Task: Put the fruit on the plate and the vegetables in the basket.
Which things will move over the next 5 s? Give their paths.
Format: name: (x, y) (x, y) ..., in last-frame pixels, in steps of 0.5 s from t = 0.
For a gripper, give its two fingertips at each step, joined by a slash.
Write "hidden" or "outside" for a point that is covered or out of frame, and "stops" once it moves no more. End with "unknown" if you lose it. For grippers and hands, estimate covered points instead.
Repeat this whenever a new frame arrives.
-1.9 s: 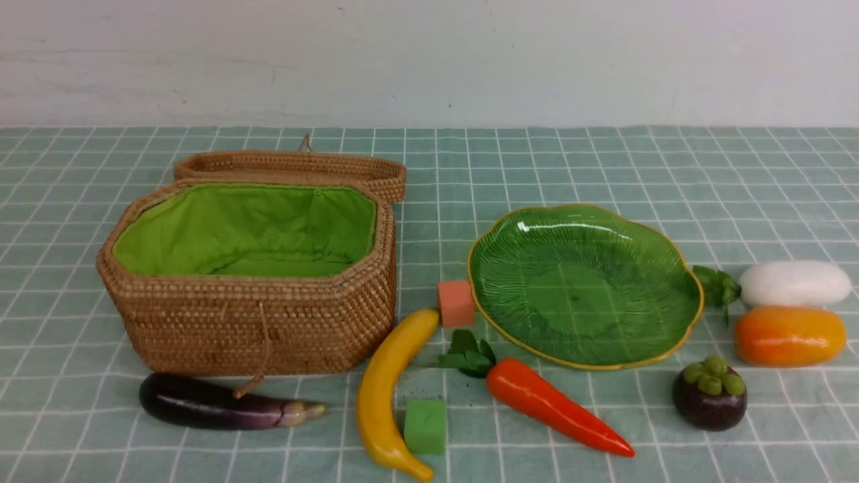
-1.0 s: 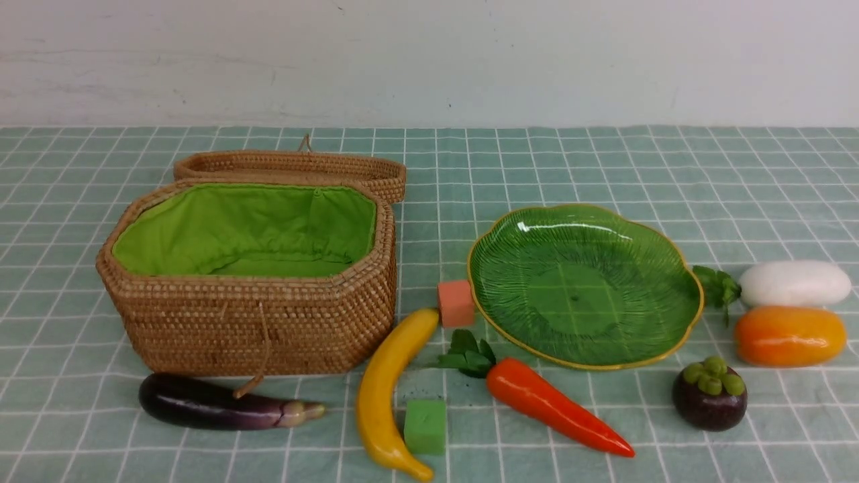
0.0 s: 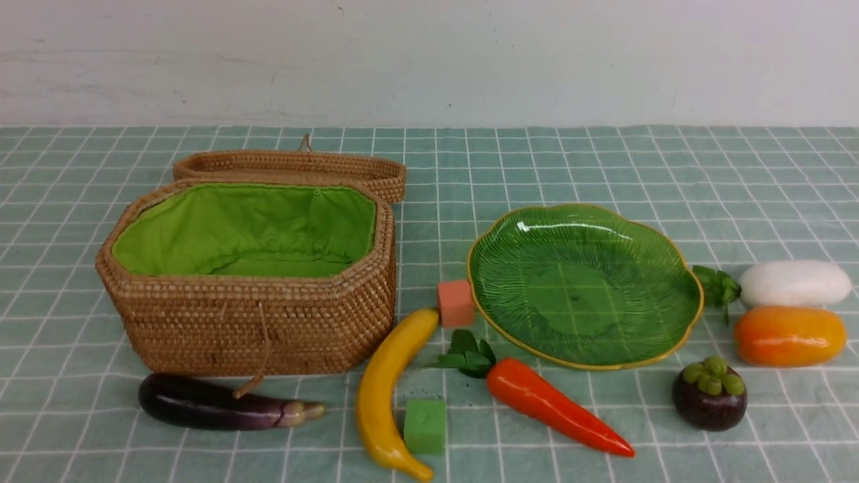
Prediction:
purple eggplant: (225, 405) (225, 405) (225, 405) (225, 405) (225, 405) (226, 380) (227, 317) (228, 254) (235, 252) (244, 264) hidden
robot's left gripper: outside outside outside (242, 425)/(248, 451) (290, 392)/(274, 450) (289, 394)/(277, 441) (267, 430)/(259, 459) (271, 348)/(271, 385) (279, 195)/(285, 225) (255, 187)/(304, 247) (364, 461)/(386, 470)

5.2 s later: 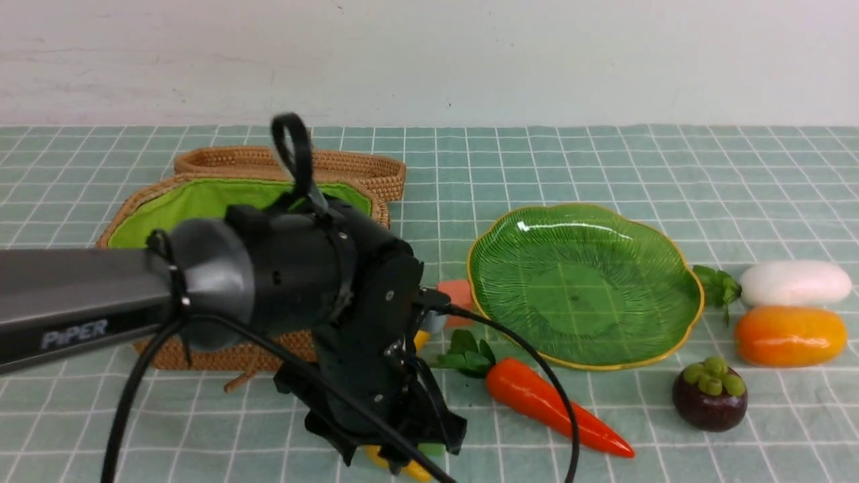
yellow banana: (385, 393) (381, 393) (389, 392) (377, 396) (376, 396) (415, 350) (455, 304) (504, 281) (554, 263) (579, 254) (574, 248)
robot's left gripper: (358, 448)/(397, 463) (349, 407)/(400, 421) (369, 416)/(423, 426) (338, 418)/(393, 430) (332, 403)/(388, 414) (350, 432)/(383, 437) (357, 368)/(398, 374) (589, 214)/(611, 244) (572, 213)/(601, 248) (538, 223)/(558, 242) (342, 191)/(342, 191)
robot's right gripper: outside outside outside outside outside outside outside outside outside outside (732, 423)/(754, 401)

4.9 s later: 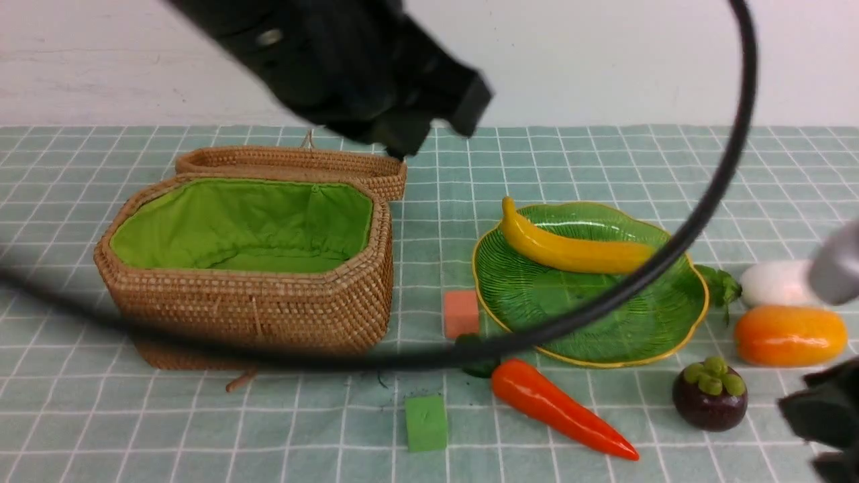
orange carrot with leaves: (544, 398) (544, 398) (544, 398) (540, 415) (286, 110) hidden hidden hidden hidden hidden hidden
dark purple mangosteen: (710, 396) (710, 396) (710, 396) (710, 396) (710, 396) (710, 396) (710, 396) (710, 396) (713, 397) (690, 373) (622, 310)
robot's left gripper: (417, 130)/(417, 130) (112, 424)/(112, 424) outside outside outside outside outside outside outside outside (72, 448)/(72, 448)
robot's right gripper: (805, 417)/(831, 396) (610, 459)/(628, 434) (552, 446)/(580, 402) (558, 454)/(570, 431) (328, 175)/(343, 147) (265, 245)/(296, 184) (546, 78)/(548, 77) (724, 352)/(774, 354) (668, 394)/(731, 387) (687, 410)/(744, 405) (577, 294)/(625, 283)

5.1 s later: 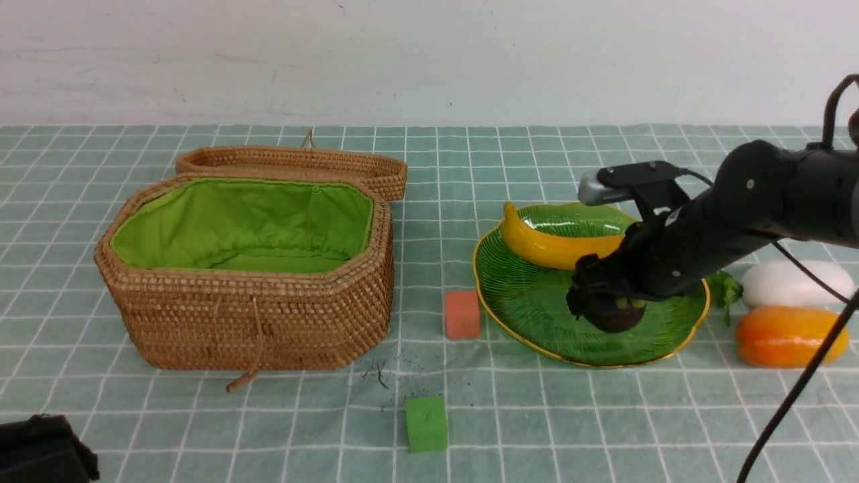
dark purple mangosteen: (613, 302) (595, 298) (590, 276) (605, 264) stops
orange mango: (791, 335) (791, 335) (791, 335) (799, 333) (793, 343) (790, 334) (652, 298) (582, 287) (555, 288) stops
white radish with leaves: (785, 284) (785, 284) (785, 284) (785, 284) (785, 284) (785, 284) (785, 284) (785, 284) (785, 284) (785, 256) (784, 225)
robot's left gripper: (72, 448)/(72, 448) (73, 452)/(73, 452) outside outside outside outside outside outside outside (60, 420)/(61, 428) (57, 411)/(58, 420)
robot's right gripper: (573, 305)/(625, 292) (704, 293)/(743, 251) (798, 340)/(816, 284) (784, 354)/(795, 300) (757, 378)/(775, 333) (744, 377)/(787, 349) (566, 270)/(616, 254) (628, 254)/(677, 222) (830, 280)/(846, 235) (785, 297)/(791, 249) (777, 296)/(785, 258)

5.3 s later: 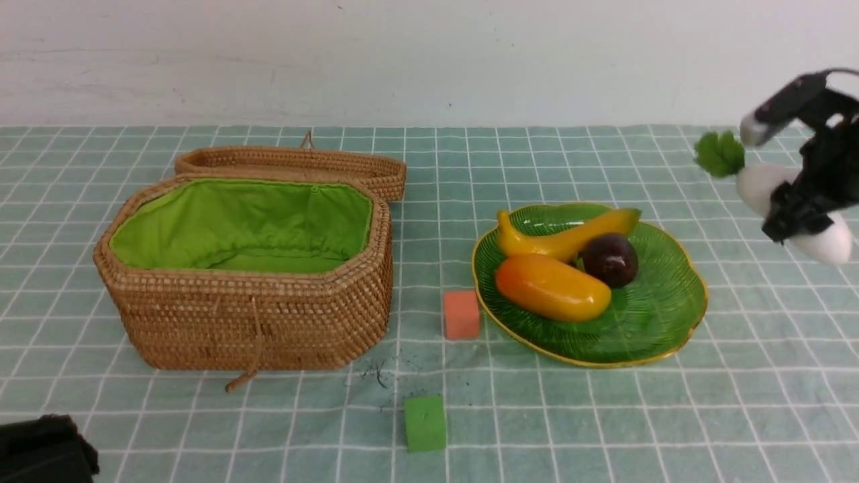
white radish with leaves: (784, 204) (384, 143) (235, 193) (268, 248) stops
robot's left gripper: (76, 440)/(78, 450) outside outside outside outside outside outside outside outside outside outside
robot's right gripper: (768, 230)/(801, 202) (322, 136)/(364, 108) (203, 198)/(261, 151) (492, 201)/(501, 196) (781, 422)/(783, 421) outside outside outside outside stops

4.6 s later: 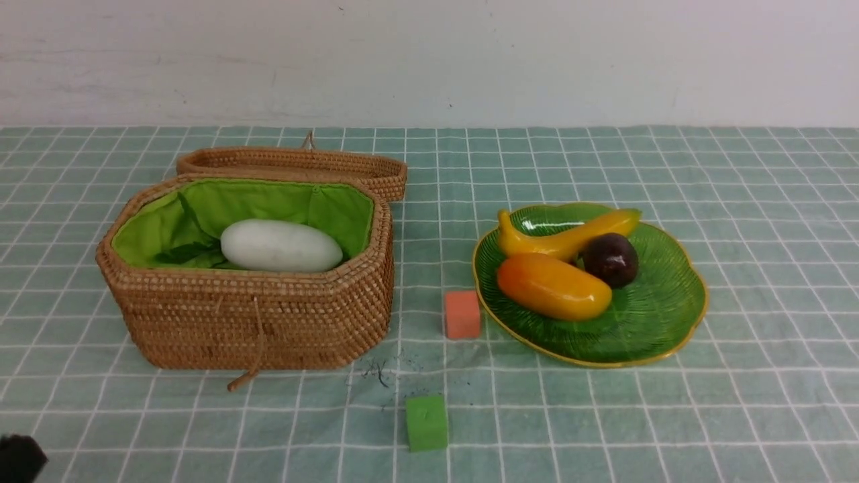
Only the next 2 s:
robot's left gripper: (35, 459)/(36, 459) outside stops

